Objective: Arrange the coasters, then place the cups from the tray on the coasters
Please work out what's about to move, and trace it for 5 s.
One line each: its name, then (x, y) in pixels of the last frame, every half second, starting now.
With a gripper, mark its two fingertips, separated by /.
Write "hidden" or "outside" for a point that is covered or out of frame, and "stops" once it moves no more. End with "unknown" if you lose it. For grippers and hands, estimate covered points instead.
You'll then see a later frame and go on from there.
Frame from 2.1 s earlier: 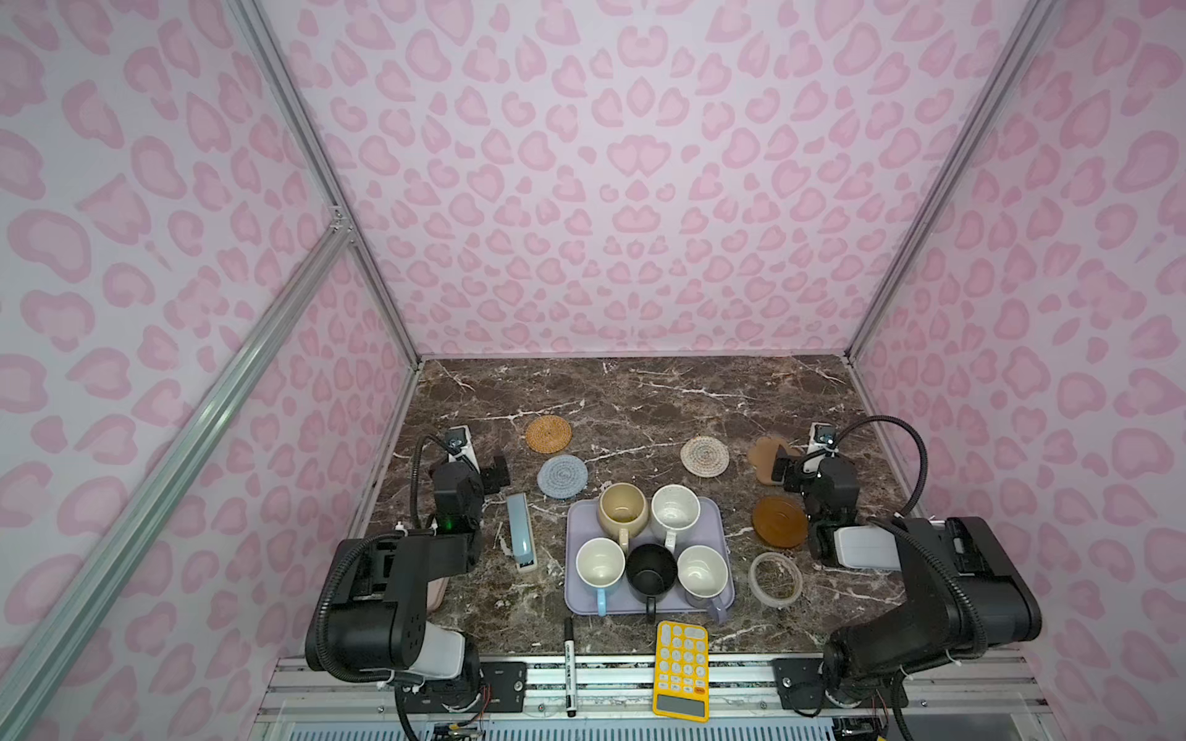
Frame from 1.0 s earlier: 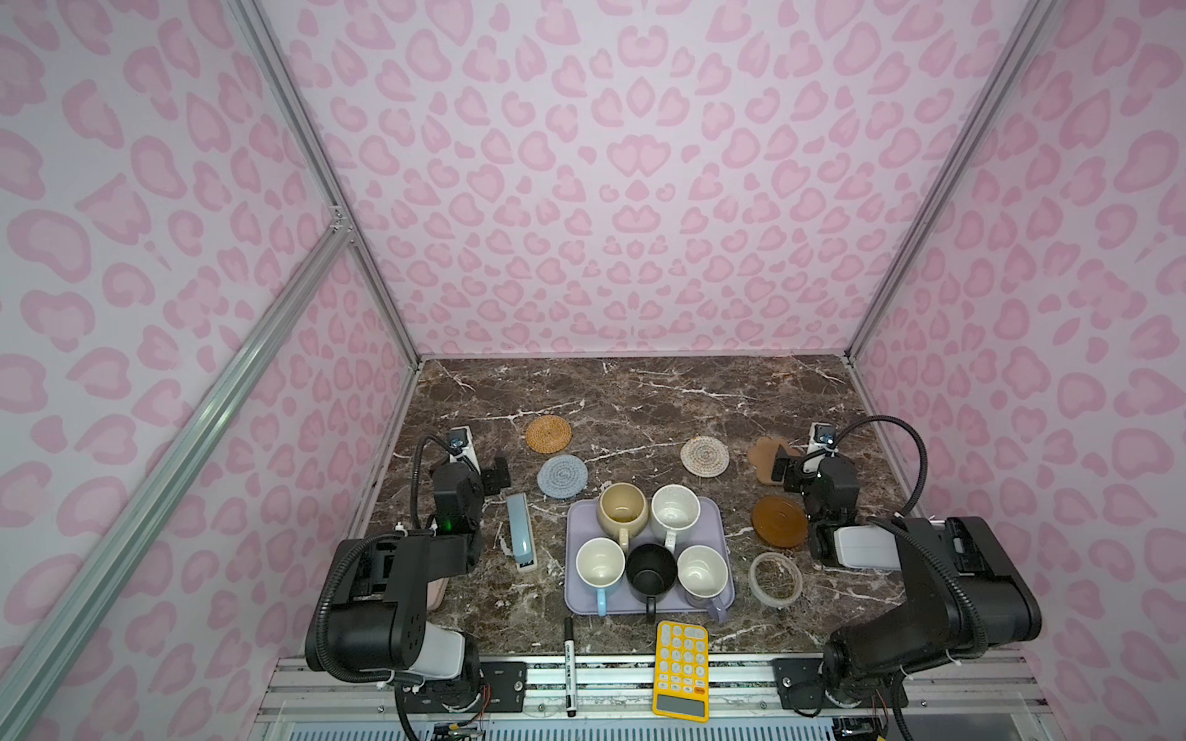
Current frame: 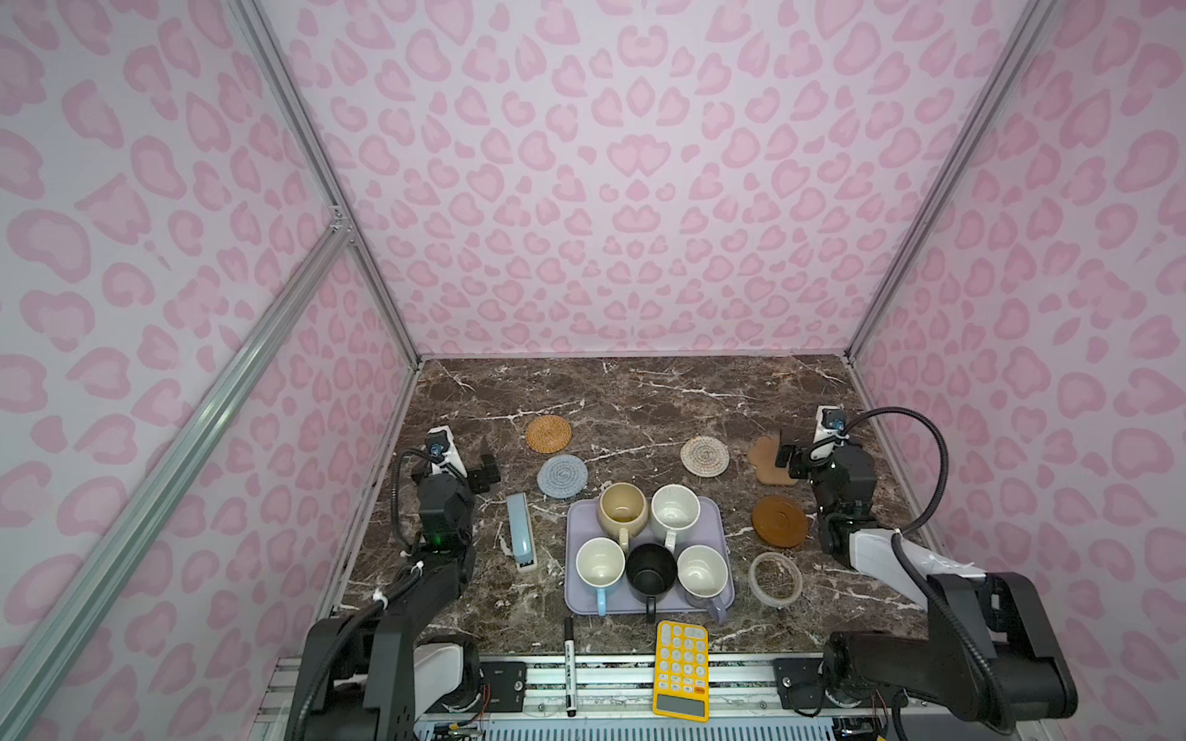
robot's left gripper: (436, 450)/(482, 440) (431, 434)/(474, 420) (492, 420)/(529, 404) (516, 422)/(552, 411) (526, 433)/(552, 425) (530, 439)/(553, 433) (538, 436)/(561, 429) (527, 421)/(559, 410) (526, 466)/(559, 457) (544, 475)/(565, 470) (559, 474)/(576, 471)
robot's right gripper: (782, 430)/(833, 432) (796, 407)/(842, 419) (720, 413)/(763, 415) (647, 416)/(686, 407) (626, 427)/(662, 417) (613, 436)/(646, 424) (619, 439)/(652, 426) (626, 430)/(666, 416) (642, 441)/(683, 426) (649, 446)/(690, 433) (651, 448)/(691, 436)

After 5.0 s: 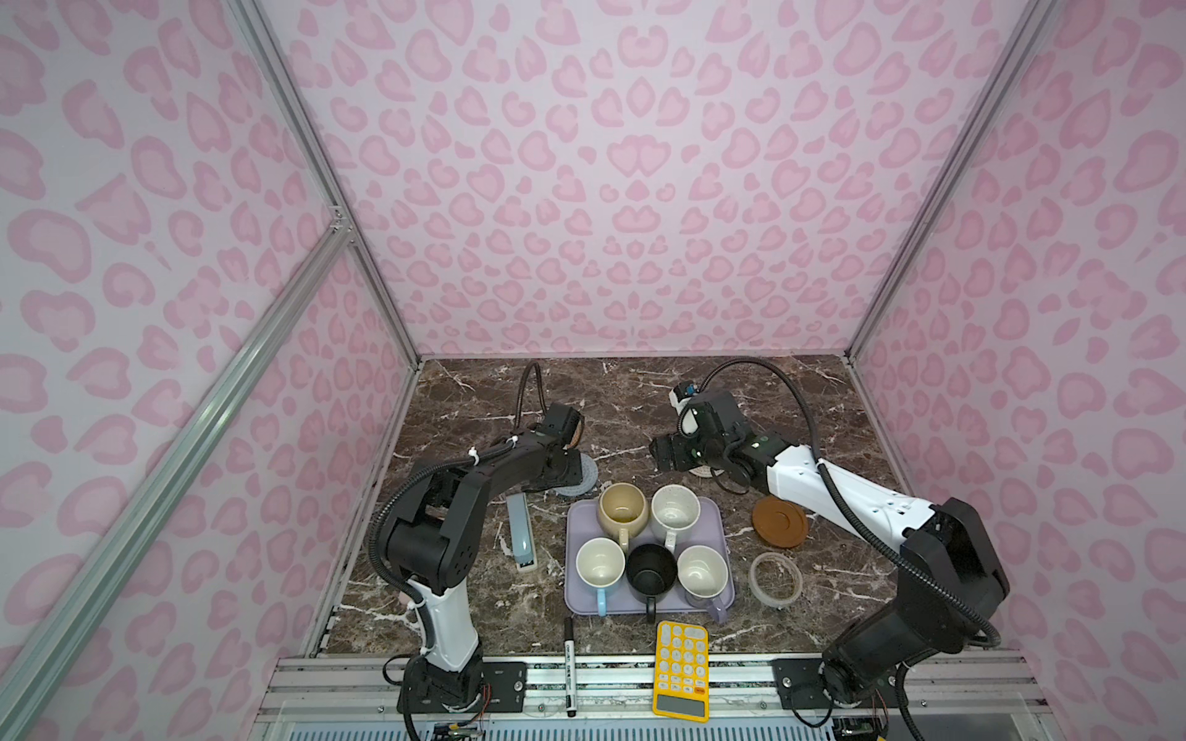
blue-gray round coaster: (574, 476) (593, 463) (604, 443) (604, 433) stops
beige patterned round coaster: (704, 456) (704, 456) (704, 456) (704, 456) (704, 456) (704, 456) (704, 456) (704, 456) (699, 453) (680, 445) (658, 437)
robot's left gripper: (559, 474)/(576, 471) (580, 461)/(598, 460) (590, 440)/(607, 439) (588, 430)/(604, 429) (585, 419)/(608, 416) (584, 414)/(622, 405) (601, 418)/(634, 406) (608, 426)/(642, 413) (604, 427)/(639, 415) (591, 426)/(628, 414) (584, 426)/(621, 413)
robot's right gripper: (651, 448)/(691, 436) (666, 451)/(707, 441) (682, 449)/(724, 441) (688, 450)/(729, 443) (689, 450)/(731, 443) (697, 445)/(740, 442) (699, 444)/(735, 446) (694, 455)/(721, 455) (687, 459)/(707, 458) (668, 448)/(686, 446) (647, 441)/(663, 439)

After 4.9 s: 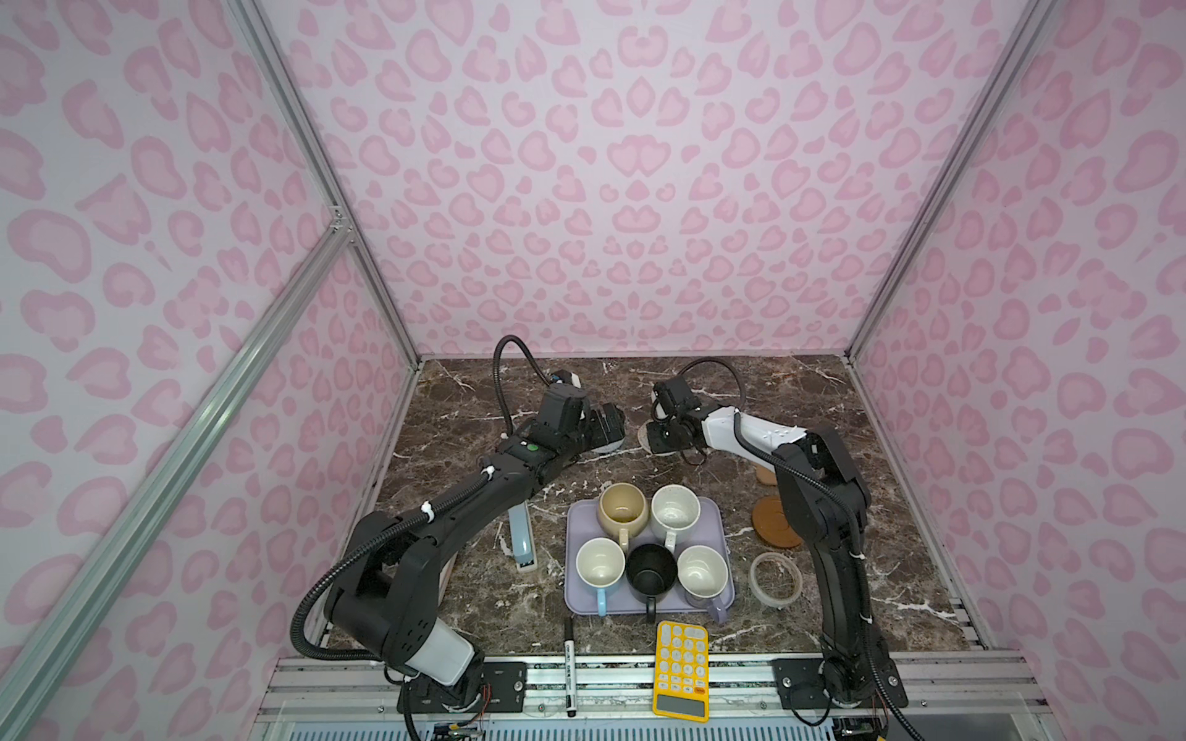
paw-shaped cork coaster: (775, 459) (775, 459) (775, 459) (775, 459) (775, 459) (775, 459) (775, 459) (774, 459) (758, 453) (735, 444) (708, 438)
robot's left gripper: (585, 425)/(622, 412) (584, 426)/(621, 413) (581, 425)/(619, 412) (603, 424)/(642, 418) (644, 434)/(682, 432) (671, 432)/(711, 431) (682, 430)/(723, 429) (671, 430)/(712, 429) (654, 432)/(696, 429) (638, 435)/(678, 429) (627, 437)/(666, 429)
robot's right gripper: (649, 442)/(666, 440) (641, 441)/(657, 438) (645, 429)/(664, 425) (678, 431)/(723, 426) (735, 444)/(782, 450) (776, 452)/(811, 466) (776, 461)/(802, 471) (774, 462)/(797, 471) (759, 462)/(780, 469) (736, 454)/(755, 458) (709, 448)/(727, 451)

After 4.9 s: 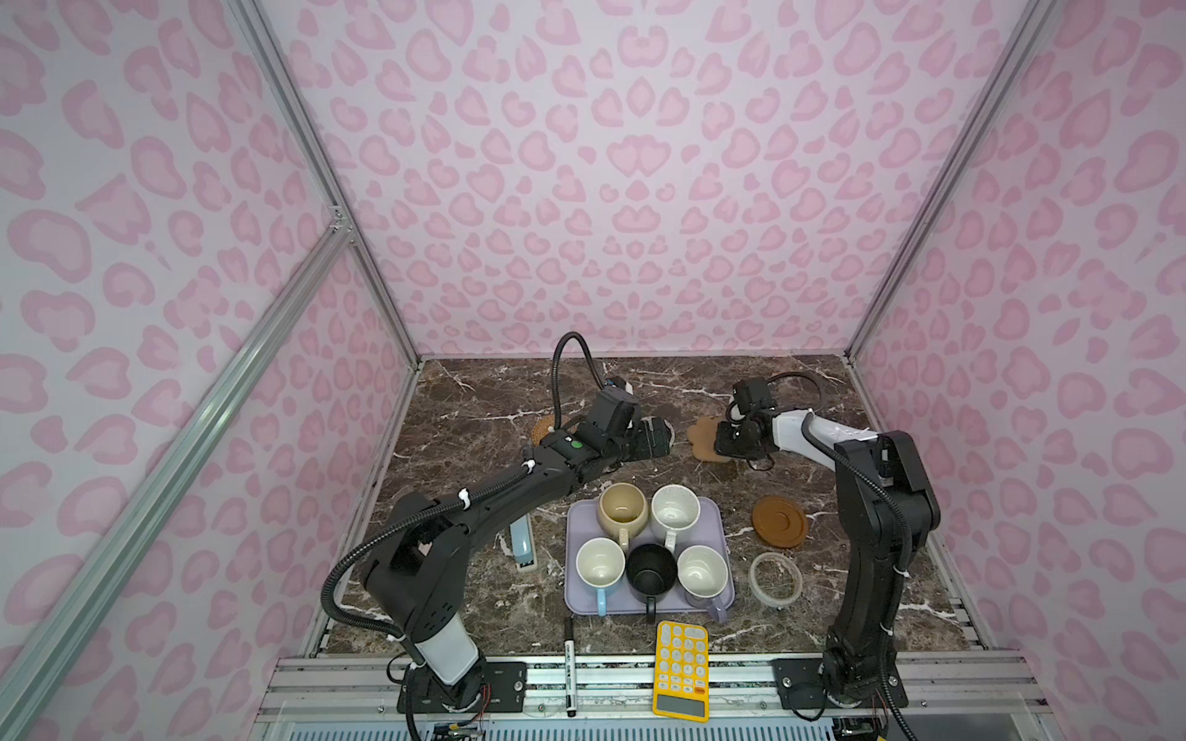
robot's left gripper: (630, 437)/(670, 430) (623, 436)/(662, 428) (620, 437)/(659, 429) (620, 437)/(659, 428) (621, 436)/(660, 428) (621, 436)/(660, 427) (620, 433)/(659, 424) (641, 440)/(680, 438) (693, 453)/(733, 460) stops
robot's right gripper: (714, 448)/(732, 451) (699, 447)/(716, 450) (707, 446)/(726, 449) (705, 445)/(722, 446) (703, 445)/(719, 445) (700, 447)/(717, 447) (696, 432)/(723, 431) (719, 451)/(765, 450) (754, 509)/(805, 516) (747, 524)/(782, 529) (748, 517)/(776, 521)

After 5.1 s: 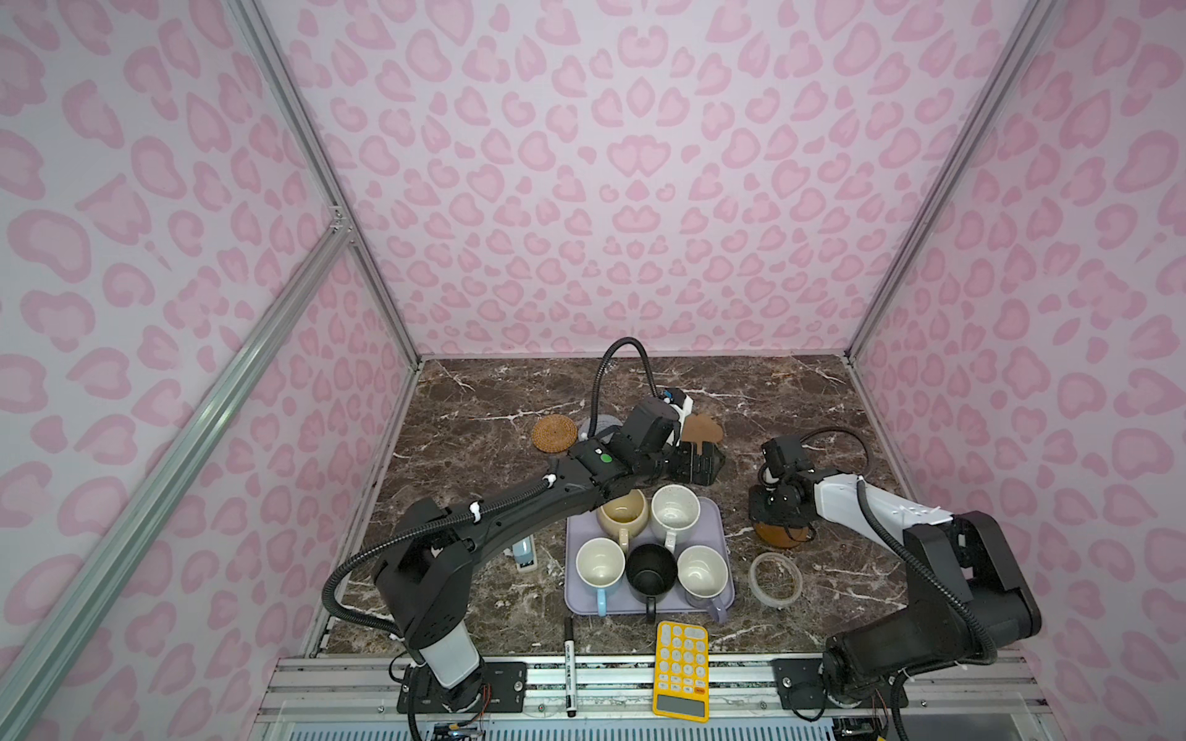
brown wooden round coaster: (780, 522) (780, 521) (770, 491) (764, 467) (757, 449) (752, 442) (751, 441) (751, 441) (751, 441) hidden (751, 441)
robot's left gripper: (684, 453)/(725, 459) (676, 444)/(718, 448) (673, 439)/(715, 443) (669, 438)/(711, 440) (664, 437)/(706, 439) (663, 436)/(705, 438) (660, 439)/(702, 440) (658, 438)/(700, 439) (643, 434)/(685, 434) (597, 438)/(642, 436) (591, 468)/(635, 462)
robot's right gripper: (749, 514)/(774, 517) (750, 513)/(773, 516) (740, 481)/(762, 484) (736, 454)/(756, 459) (732, 441)/(752, 445) (726, 434)/(745, 438) (725, 433)/(745, 437) (725, 433)/(746, 436) (720, 420)/(762, 425) (685, 449)/(729, 433) (675, 474)/(709, 451)

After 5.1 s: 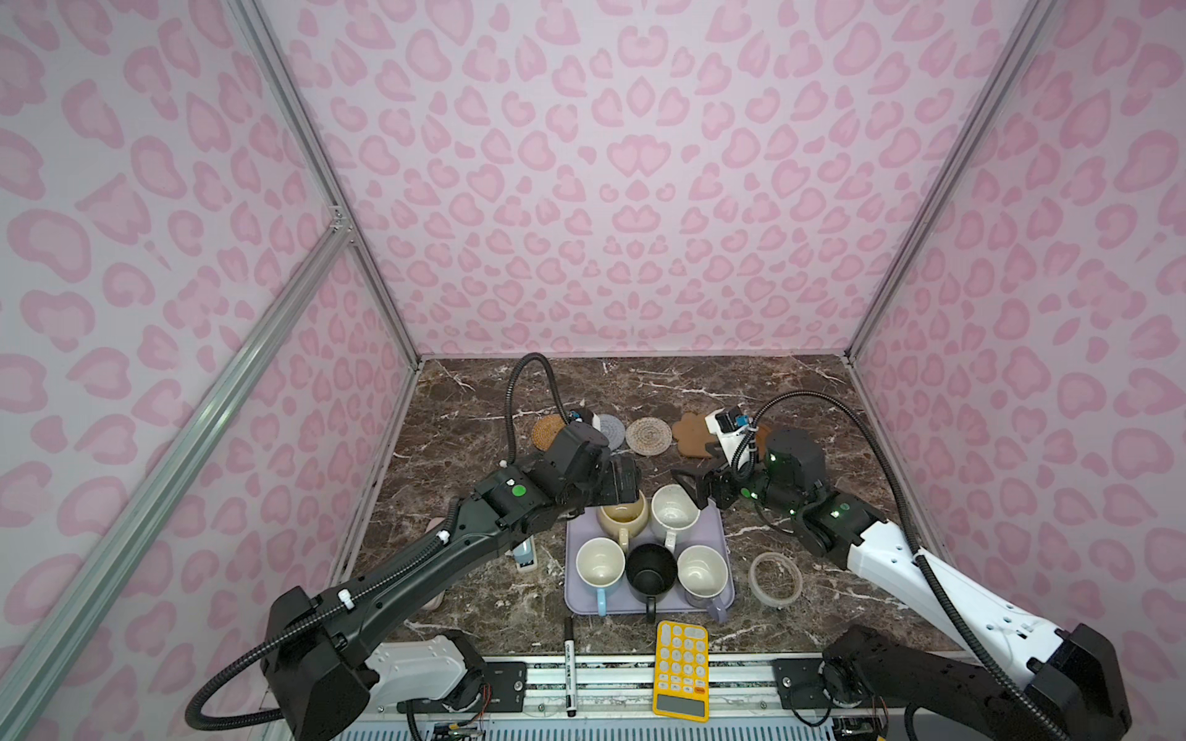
robot's left gripper: (595, 477)/(641, 472) (608, 517)/(638, 518) (613, 527)/(641, 531) (614, 529)/(636, 532) (619, 531)/(631, 532) (618, 529)/(628, 531) (622, 530)/(623, 531) (619, 521)/(625, 522) (614, 516)/(620, 517) (591, 495)/(598, 496) (560, 454)/(566, 454)
robot's right gripper: (671, 472)/(704, 448) (668, 480)/(699, 455) (672, 480)/(704, 455) (674, 479)/(707, 455) (674, 478)/(708, 454) (674, 477)/(707, 453) (674, 477)/(707, 453) (674, 476)/(707, 453) (673, 477)/(706, 454) (656, 475)/(689, 453) (618, 462)/(651, 442)

